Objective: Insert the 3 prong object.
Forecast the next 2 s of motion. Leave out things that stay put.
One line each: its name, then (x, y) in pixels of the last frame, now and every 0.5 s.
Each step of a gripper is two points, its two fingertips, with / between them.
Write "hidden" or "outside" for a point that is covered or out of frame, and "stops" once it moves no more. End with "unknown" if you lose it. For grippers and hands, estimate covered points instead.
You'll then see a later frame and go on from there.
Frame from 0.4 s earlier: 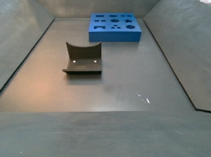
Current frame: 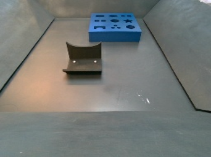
red three-prong peg: hidden (116, 1) (116, 10) (116, 13) (116, 16)
robot gripper: outside outside (109, 8)/(124, 7) (109, 13)/(124, 11) (109, 18)/(124, 15)

